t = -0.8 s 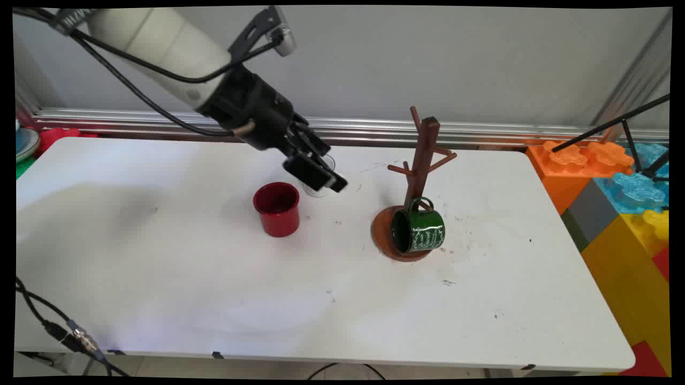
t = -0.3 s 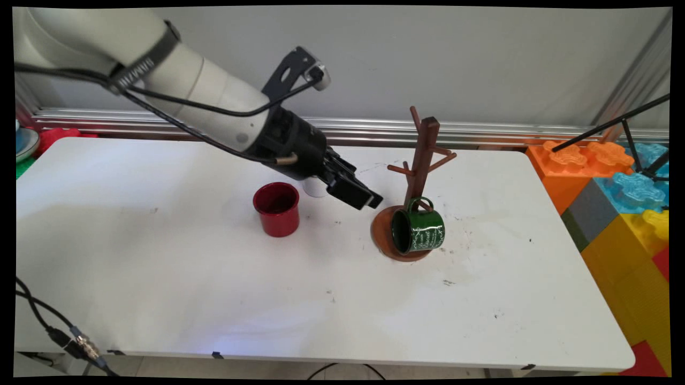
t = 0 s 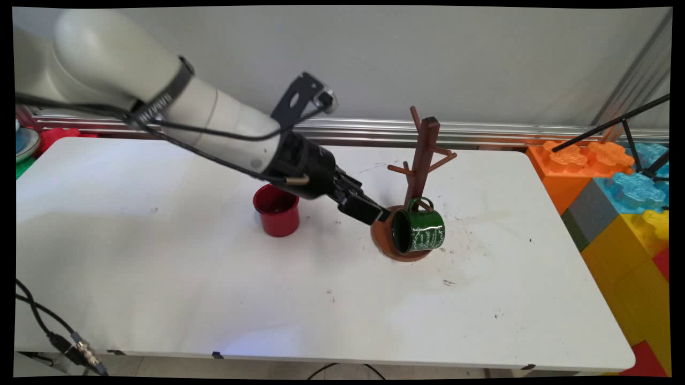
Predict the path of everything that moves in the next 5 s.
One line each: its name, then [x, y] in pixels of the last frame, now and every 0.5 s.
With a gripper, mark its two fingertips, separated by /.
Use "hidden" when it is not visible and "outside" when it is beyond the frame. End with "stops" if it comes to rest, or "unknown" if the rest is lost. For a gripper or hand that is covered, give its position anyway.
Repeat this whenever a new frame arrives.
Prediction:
black robot gripper: [386, 217]/[360, 185] [400, 234]/[376, 202] [413, 245]/[394, 216] [420, 247]/[403, 219] [427, 249]/[412, 222] [433, 248]/[418, 223] [437, 246]/[423, 225] [435, 242]/[428, 232] [441, 244]/[436, 235] [437, 247]/[432, 239] [431, 252]/[427, 242]

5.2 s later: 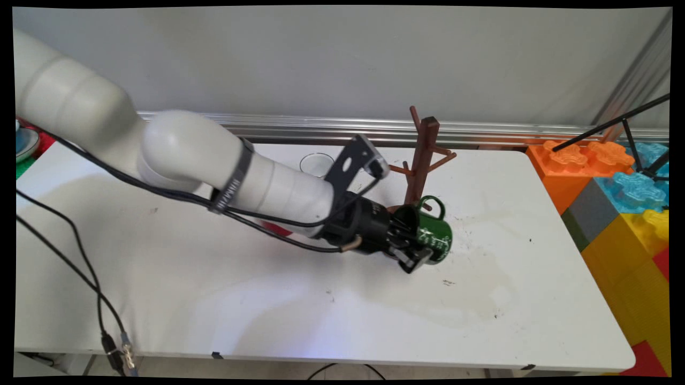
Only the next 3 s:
green mug with white lettering: [424, 233] [388, 220] [341, 213] [305, 219] [290, 226] [286, 231] [282, 237]
black robot gripper: [429, 253]/[425, 244] [387, 242]/[385, 233] [336, 235]/[335, 227] [294, 242]/[294, 233] [278, 249]/[279, 240] [274, 255]/[275, 246] [270, 261]/[272, 252]

